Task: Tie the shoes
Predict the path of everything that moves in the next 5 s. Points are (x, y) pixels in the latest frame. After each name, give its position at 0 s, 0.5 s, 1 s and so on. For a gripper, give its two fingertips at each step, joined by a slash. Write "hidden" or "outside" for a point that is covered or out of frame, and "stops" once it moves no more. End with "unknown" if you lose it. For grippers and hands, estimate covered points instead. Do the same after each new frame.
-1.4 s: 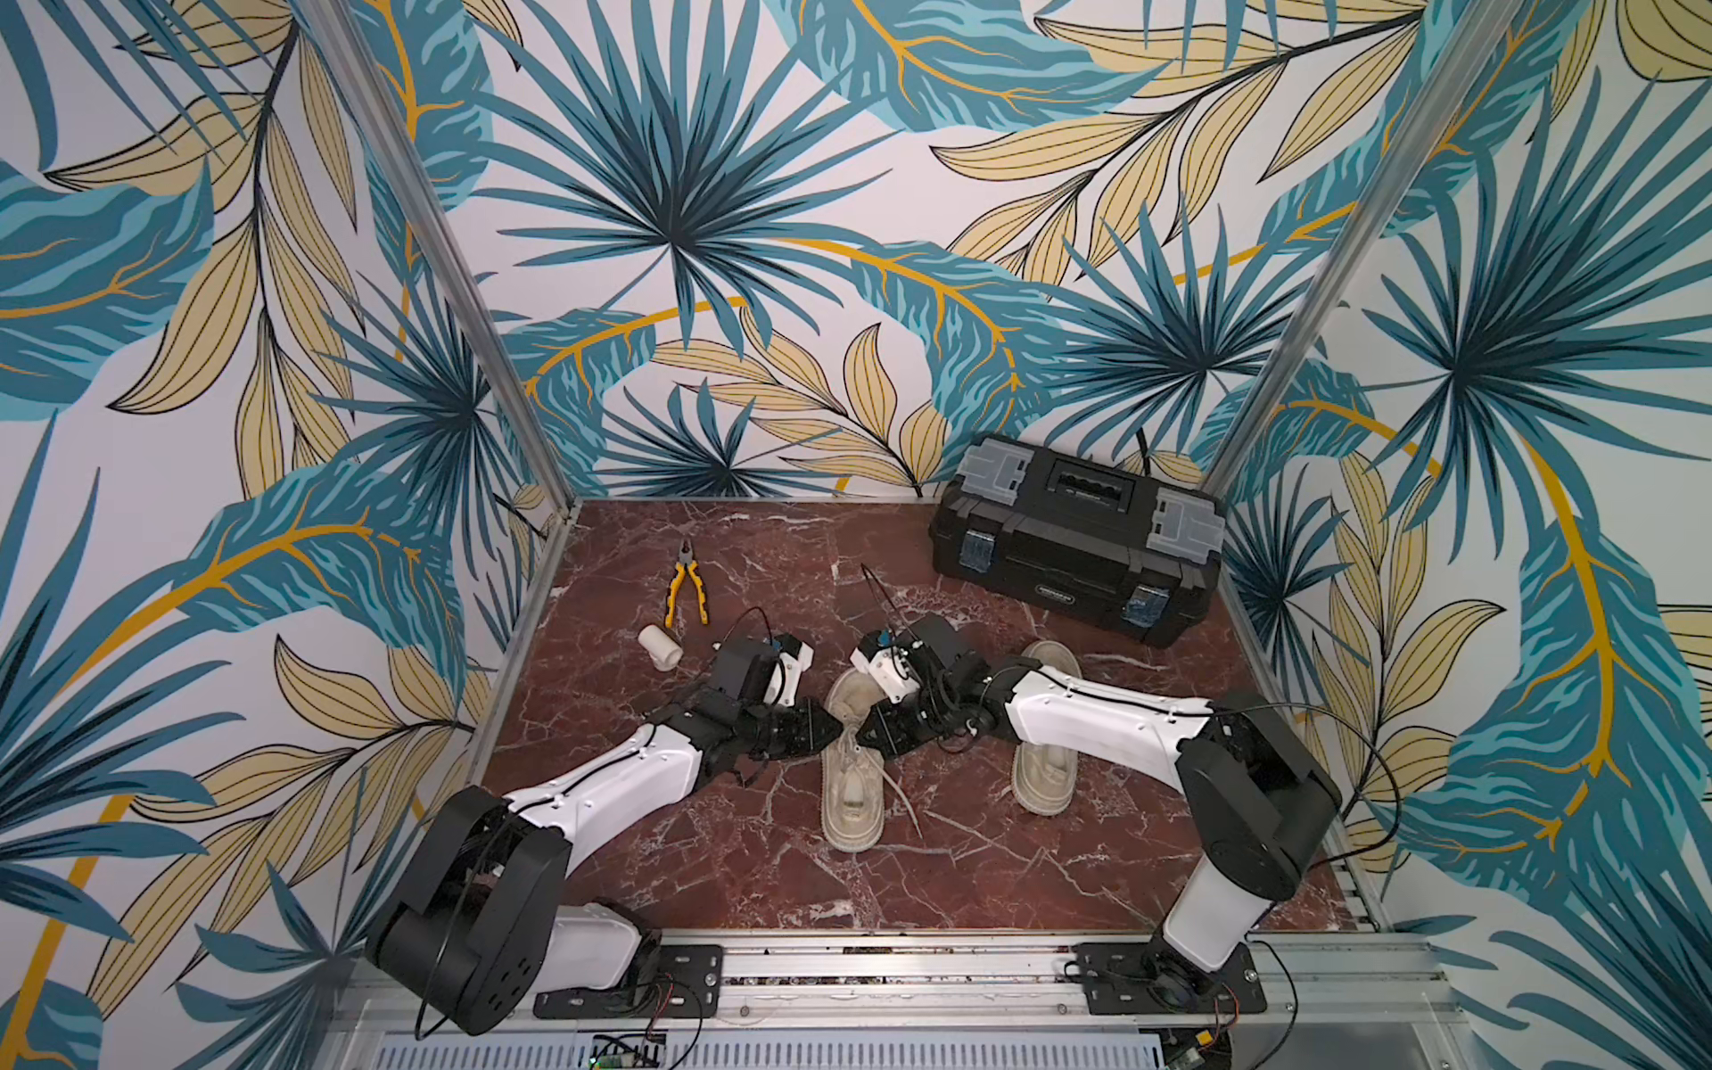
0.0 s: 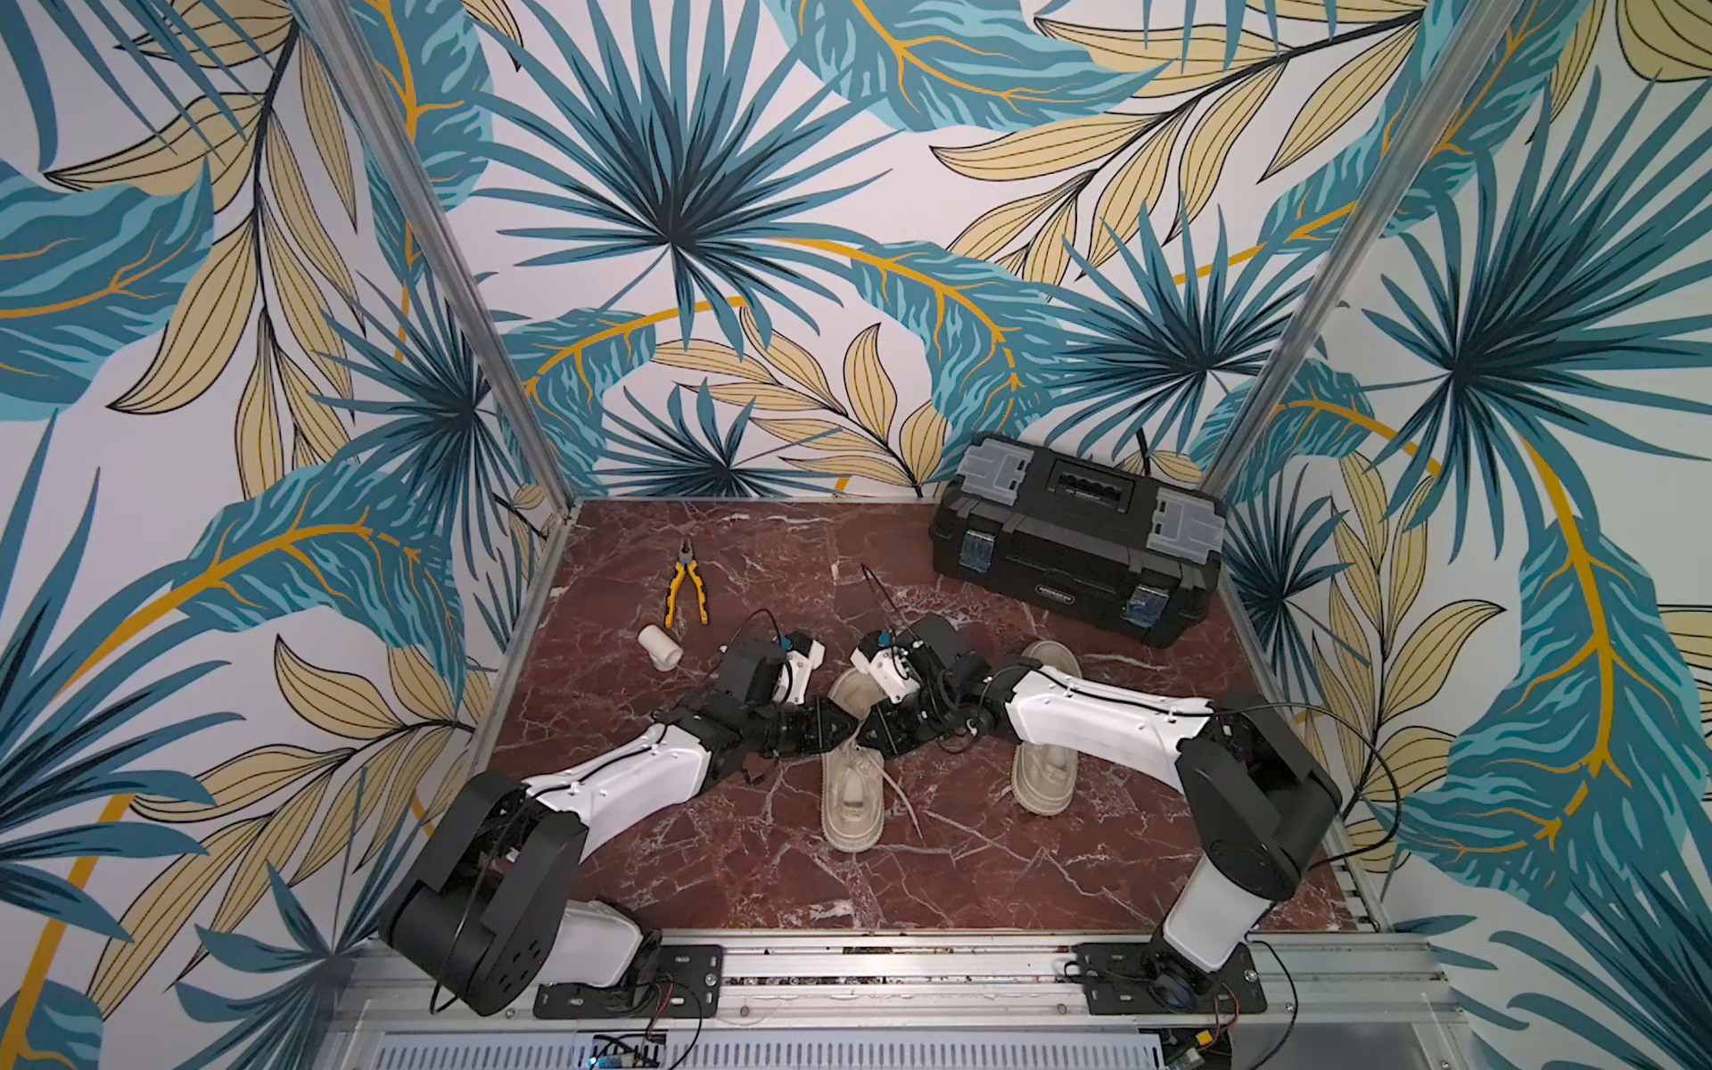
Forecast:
robot's left gripper: (849, 729)/(858, 727) (856, 730)/(856, 730) (857, 731)/(857, 731) (856, 731)/(857, 731) (842, 732)/(843, 731) (823, 729)/(823, 729) (810, 723)/(811, 723) (805, 722)/(806, 722) (803, 719)/(803, 719) (807, 707)/(812, 706) (729, 683)/(778, 672)
robot's right gripper: (859, 739)/(860, 739) (864, 734)/(870, 732) (860, 759)/(882, 748) (850, 776)/(867, 769) (875, 747)/(876, 746) (916, 735)/(918, 734) (933, 738)/(935, 737) (937, 740)/(939, 739) (938, 738)/(939, 737) (910, 759)/(929, 747) (977, 673)/(1033, 658)

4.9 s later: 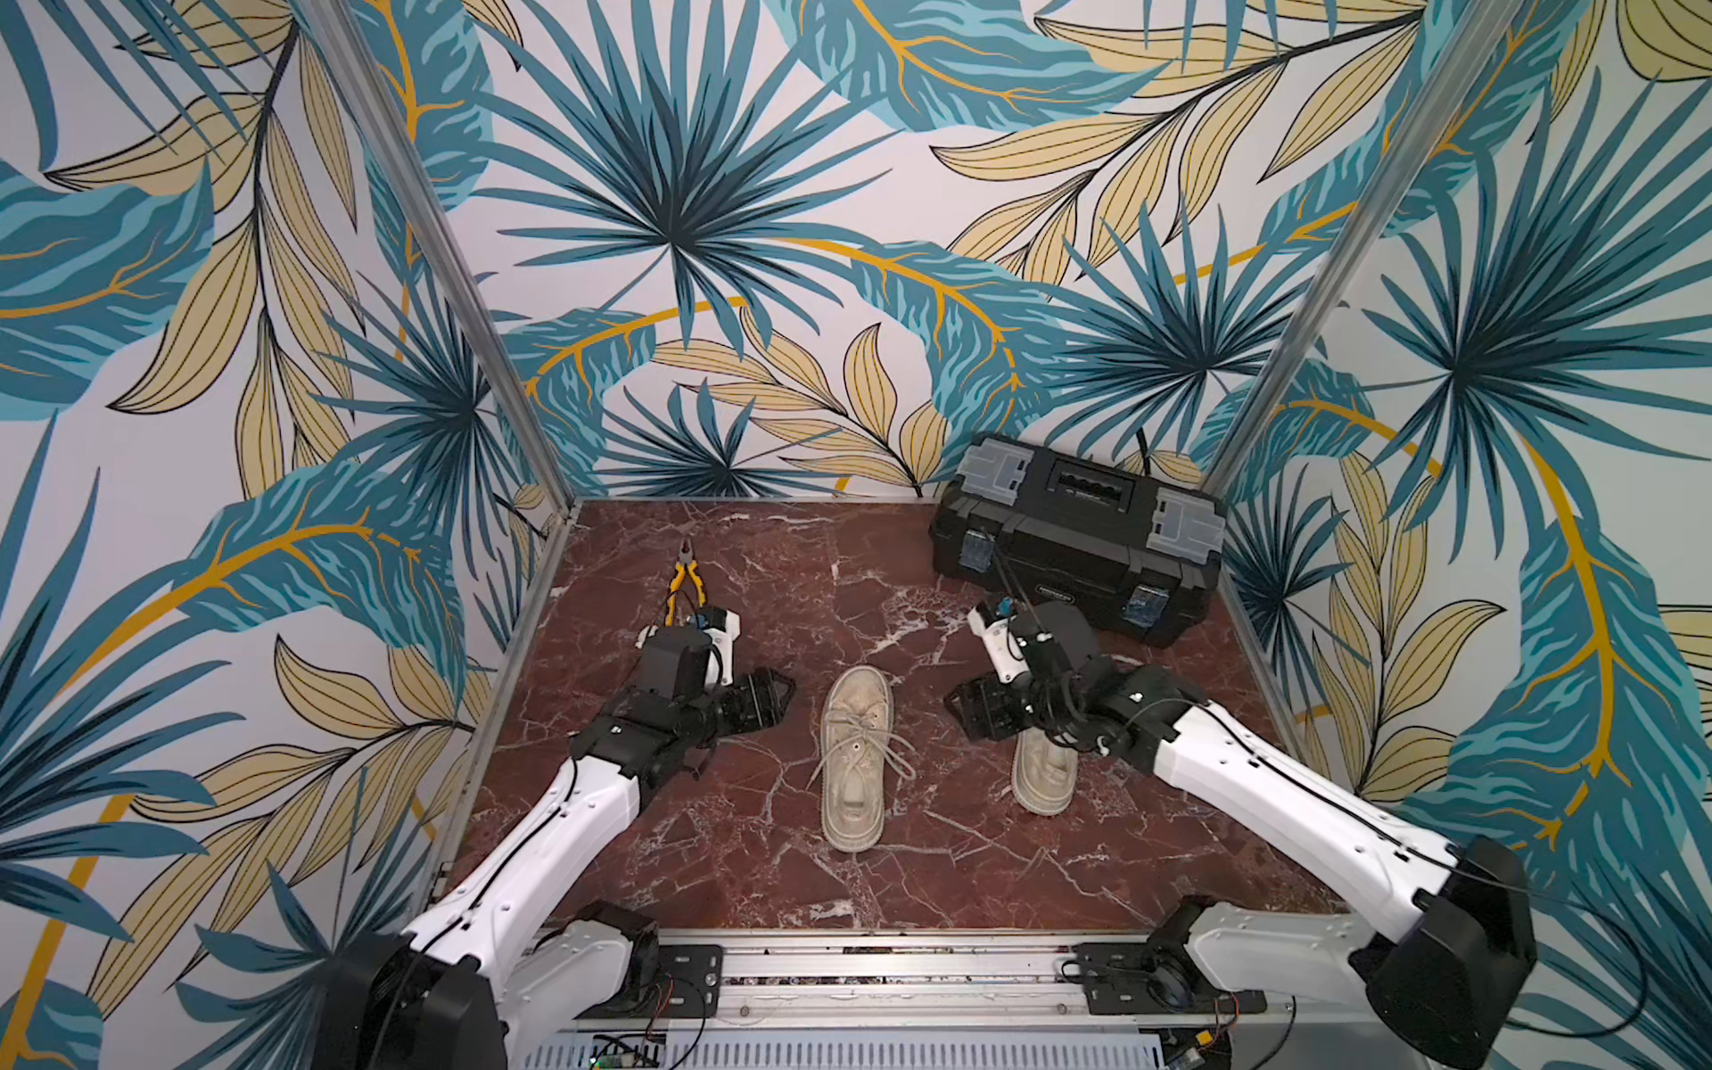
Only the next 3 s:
robot's left gripper: (756, 693)/(793, 684) (597, 684)/(667, 651) (574, 710)/(650, 679) (592, 696)/(666, 679) (641, 671)/(709, 673) (658, 647)/(723, 653) (655, 636)/(720, 642)
robot's right gripper: (947, 701)/(996, 683) (1096, 637)/(1175, 650) (1117, 663)/(1187, 683) (1092, 642)/(1158, 656) stops

